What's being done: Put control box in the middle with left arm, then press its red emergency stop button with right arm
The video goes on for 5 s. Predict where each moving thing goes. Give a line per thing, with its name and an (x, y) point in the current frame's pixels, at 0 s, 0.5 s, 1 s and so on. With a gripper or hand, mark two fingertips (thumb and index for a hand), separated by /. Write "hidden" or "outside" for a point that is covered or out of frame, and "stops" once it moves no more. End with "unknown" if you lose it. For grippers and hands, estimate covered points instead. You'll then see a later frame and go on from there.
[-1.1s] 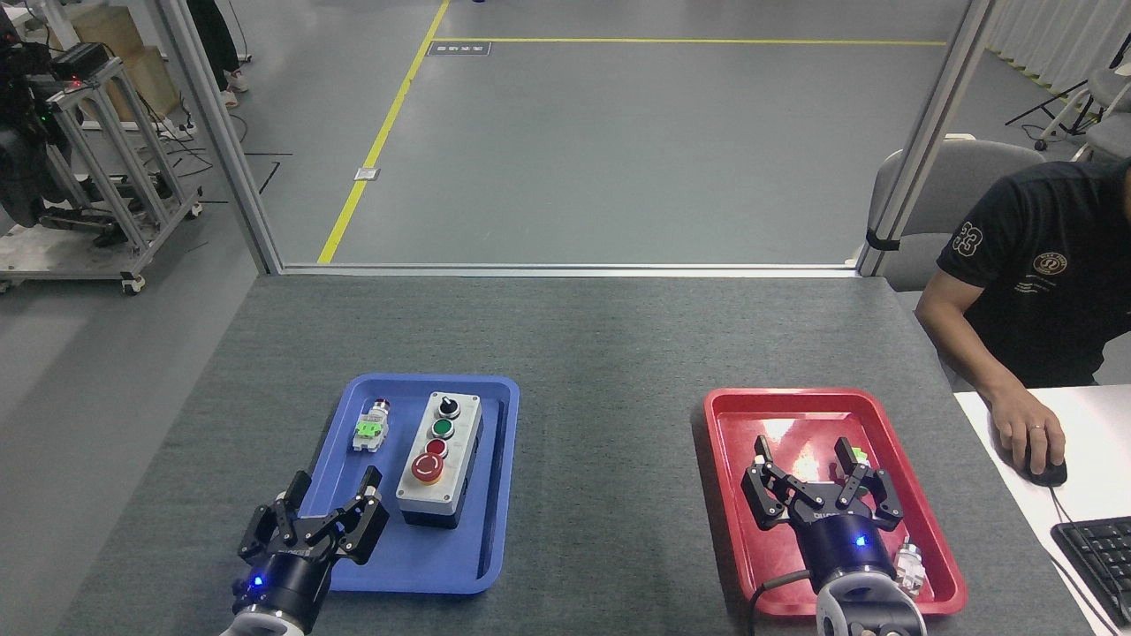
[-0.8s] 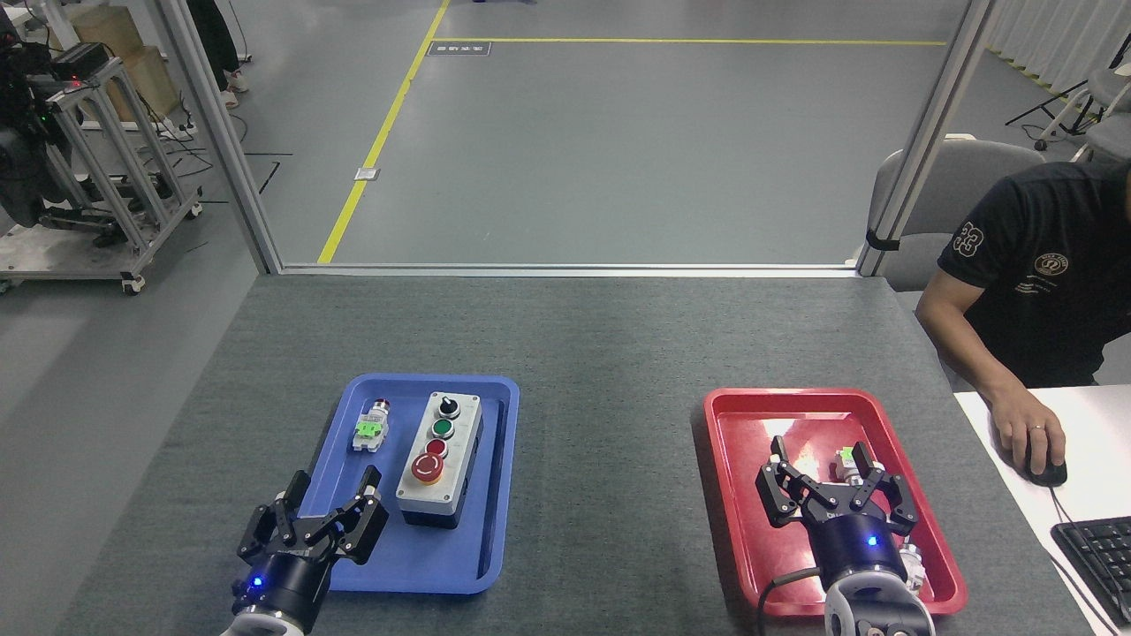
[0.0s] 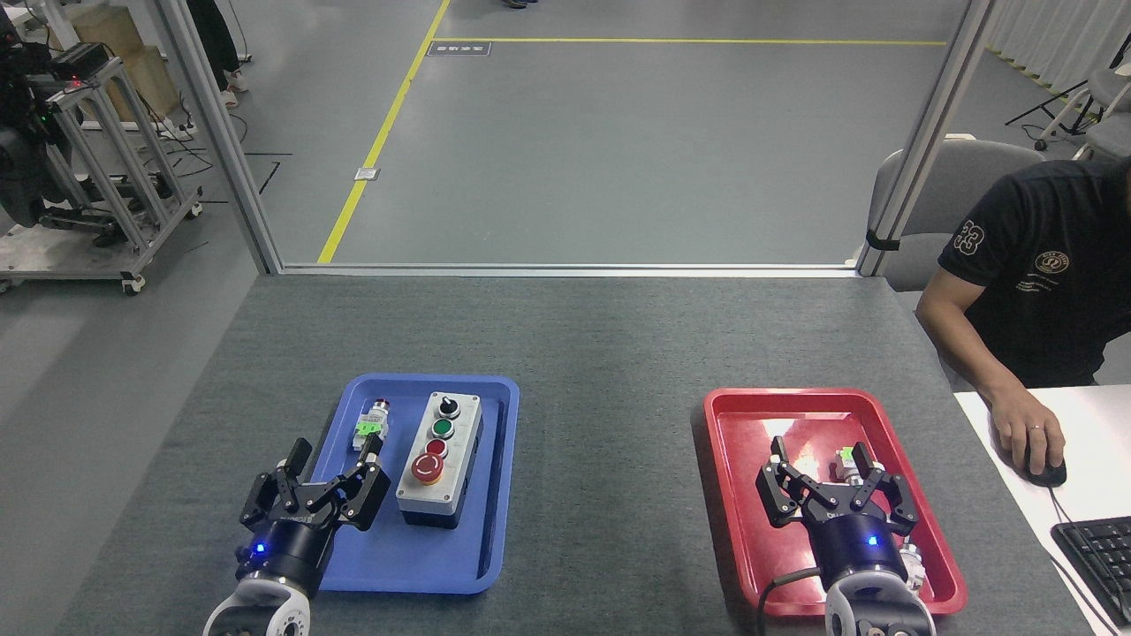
grey control box with buttons: (440, 458) (440, 458) (440, 458) (440, 458) (438, 451) (438, 447) (438, 447) (439, 447) (441, 444) (447, 433) (456, 393)
left robot hand: (375, 438)/(302, 443) (373, 442)/(302, 447) (369, 440)/(297, 445) (406, 474)/(328, 466) (446, 489)/(373, 478) (454, 481)/(380, 472) (459, 479)/(386, 472) (465, 471)/(391, 464) (472, 465)/(391, 470) (471, 454)/(398, 454) (479, 419)/(409, 415)
human hand: (1053, 436)/(1055, 466) (1057, 440)/(1062, 470) (1060, 442)/(1069, 472) (1062, 442)/(1069, 473) (1057, 442)/(1062, 472) (1057, 442)/(1062, 473) (1060, 442)/(1068, 472) (1056, 441)/(1063, 471) (1046, 426)/(1052, 454) (1008, 359)/(1018, 376) (989, 347)/(988, 365)
robot's left gripper: (305, 440)/(368, 433) (303, 445)/(367, 438) (299, 443)/(363, 436) (332, 465)/(403, 473) (377, 480)/(443, 487) (381, 472)/(447, 479) (386, 471)/(452, 478) (399, 458)/(462, 464) (407, 455)/(469, 460) (433, 446)/(449, 447) (448, 409)/(448, 409)

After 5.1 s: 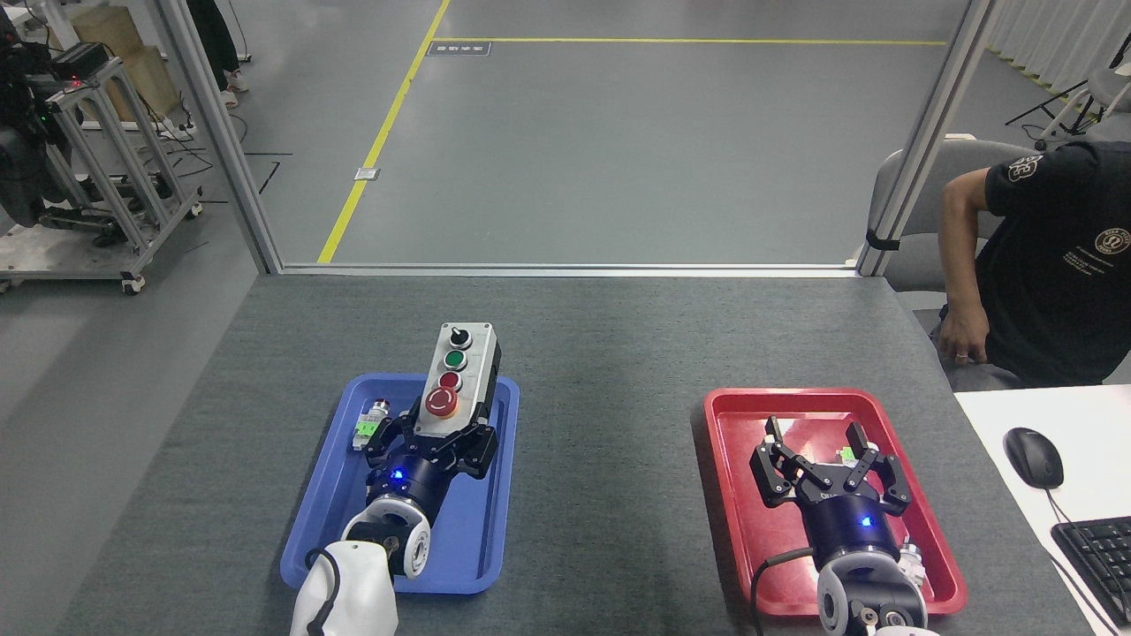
grey control box with buttons: (458, 383) (581, 431) (618, 468) (612, 485) stops
left robot hand: (481, 412)/(412, 406) (609, 478)/(531, 454) (641, 508)/(568, 484) (661, 507)/(585, 475) (534, 505)/(456, 461) (413, 408)/(333, 402) (387, 392)/(308, 391) (385, 394)/(306, 395) (387, 409)/(309, 409) (409, 451)/(333, 453) (428, 471)/(353, 477)
right robot hand: (771, 420)/(854, 426) (771, 422)/(854, 426) (777, 420)/(860, 424) (790, 415)/(873, 424) (741, 406)/(795, 395) (604, 464)/(620, 402) (595, 501)/(611, 439) (589, 512)/(604, 450) (584, 517)/(598, 453) (654, 429)/(689, 397) (731, 416)/(804, 417)
human hand: (984, 345)/(981, 362) (979, 352)/(970, 373) (981, 359)/(981, 380) (1005, 331)/(1007, 349) (1073, 320)/(1066, 334) outside outside outside outside outside outside
robot's left gripper: (455, 396)/(455, 396) (581, 443)/(581, 443) (611, 478)/(614, 480) (588, 473)/(654, 498) (448, 458)/(521, 478) (327, 398)/(398, 399) (308, 392)/(380, 390) (307, 394)/(379, 391) (307, 400)/(378, 398) (344, 467)/(412, 461) (355, 476)/(422, 469)
robot's right gripper: (846, 423)/(771, 420) (847, 424)/(772, 421) (854, 423)/(778, 419) (865, 421)/(789, 416) (752, 372)/(752, 372) (607, 413)/(607, 413) (610, 445)/(610, 445) (602, 454)/(602, 454) (589, 471)/(589, 471) (695, 376)/(625, 391) (807, 420)/(734, 420)

